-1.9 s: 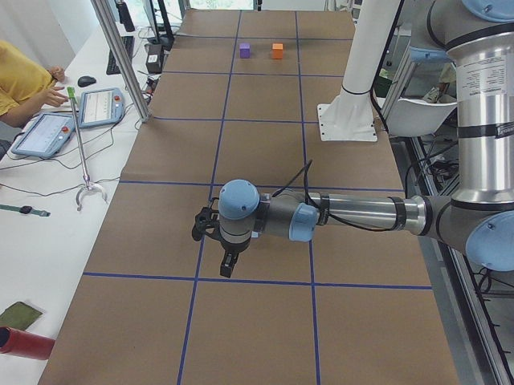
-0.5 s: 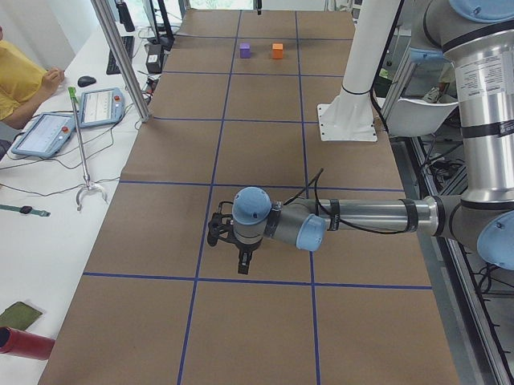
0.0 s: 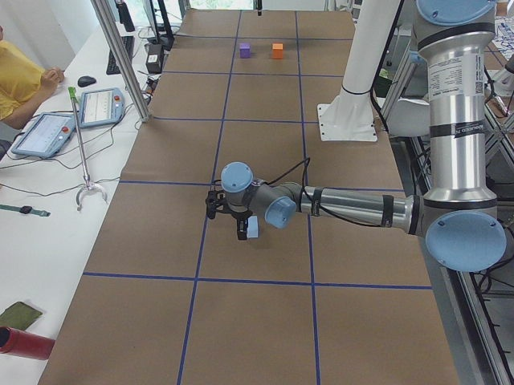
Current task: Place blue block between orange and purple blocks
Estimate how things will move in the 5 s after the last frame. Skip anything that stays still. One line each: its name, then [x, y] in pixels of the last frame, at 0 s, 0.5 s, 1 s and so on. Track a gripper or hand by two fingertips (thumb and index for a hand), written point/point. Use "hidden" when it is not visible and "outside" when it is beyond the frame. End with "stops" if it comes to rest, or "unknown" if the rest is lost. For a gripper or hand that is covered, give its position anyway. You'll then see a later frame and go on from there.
light blue block: [250, 227] [250, 227] [250, 227] [250, 227] [250, 227] [248, 224] [248, 195] [251, 146] [261, 106] [261, 101] [262, 95]
robot's left gripper: [243, 236]/[245, 213] [250, 232]/[250, 210] [246, 234]/[246, 213] [248, 239]/[249, 218] [250, 240]/[251, 220] [252, 238]/[253, 219] [246, 211]/[247, 199] [253, 155]/[255, 144] [262, 113]/[263, 105] [262, 96]/[263, 89] [263, 97]/[265, 91]

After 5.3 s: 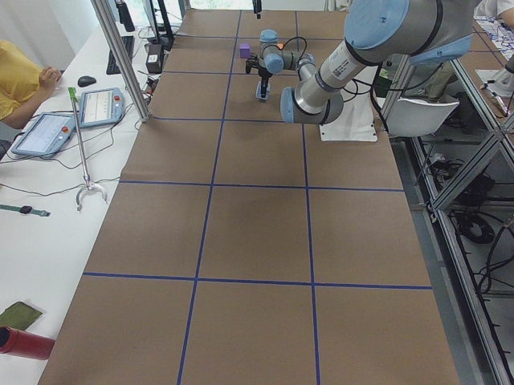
robot's left gripper: [264, 98]/[265, 91] [263, 98]/[264, 87] [262, 89]/[262, 77] [254, 112]/[256, 98] [247, 150]/[252, 135] [248, 166]/[255, 150] stops
robot's right gripper: [259, 19]/[257, 14] [259, 19]/[256, 15] [258, 19]/[255, 15] [254, 26]/[253, 23] [254, 53]/[256, 50] [258, 82]/[261, 75] [258, 91]/[262, 81] [259, 94]/[262, 84] [260, 97]/[263, 86] [262, 100]/[264, 90] [259, 90]/[261, 84]

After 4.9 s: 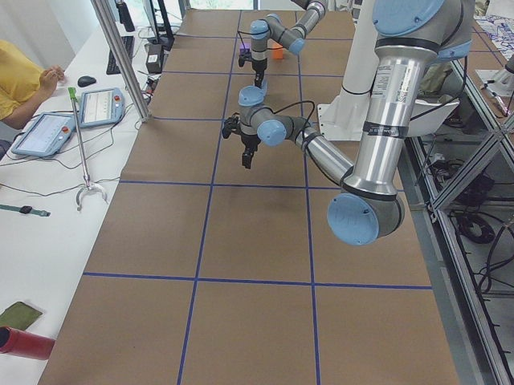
light blue block: [260, 87] [262, 69] [263, 51] [263, 44] [262, 46] [261, 49] stops
human hand on the left: [55, 68]/[63, 71] [55, 69]/[63, 72] [56, 69]/[64, 73] [56, 69]/[64, 73] [56, 69]/[64, 73] [56, 69]/[64, 73] [56, 69]/[64, 73] [56, 69]/[64, 73] [56, 69]/[64, 73] [56, 68]/[64, 72] [30, 55]/[35, 53]
robot's right gripper: [260, 93]/[261, 87] [259, 68]/[260, 62] [261, 50]/[262, 44] [264, 47]/[265, 42] [263, 50]/[264, 45] [261, 52]/[262, 47] [262, 53]/[262, 48] [262, 54]/[263, 49] [263, 55]/[263, 49] [262, 55]/[263, 46] [261, 52]/[262, 44]

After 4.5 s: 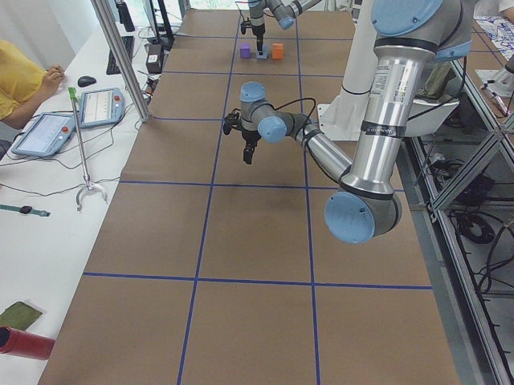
human hand on the left: [56, 68]/[64, 72] [29, 55]/[33, 53] [11, 45]/[11, 38] [8, 40]/[5, 32] [7, 38]/[1, 29] [9, 38]/[2, 29] [10, 38]/[2, 29] [10, 37]/[2, 28] [8, 37]/[2, 27] [10, 38]/[3, 30] [10, 39]/[3, 31]
robot's left gripper: [249, 163]/[255, 147] [249, 161]/[255, 145] [249, 162]/[255, 145] [241, 189]/[249, 171] [229, 246]/[241, 222] [224, 270]/[233, 242] [221, 260]/[226, 232] [223, 257]/[228, 229] [224, 266]/[230, 237] [235, 280]/[242, 251] [235, 281]/[241, 252]
robot's right gripper: [262, 55]/[263, 46] [261, 52]/[262, 43] [259, 39]/[260, 32] [256, 21]/[257, 15] [262, 10]/[262, 4] [267, 8]/[267, 2] [266, 6]/outside [264, 5]/outside [263, 6]/outside stops

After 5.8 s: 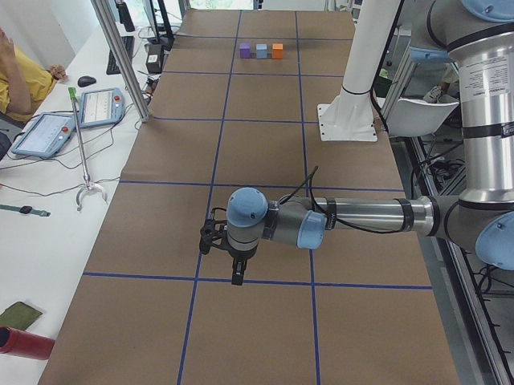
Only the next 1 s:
human hand on the left: [8, 38]/[1, 29] [33, 56]/[35, 55] [50, 67]/[57, 72]

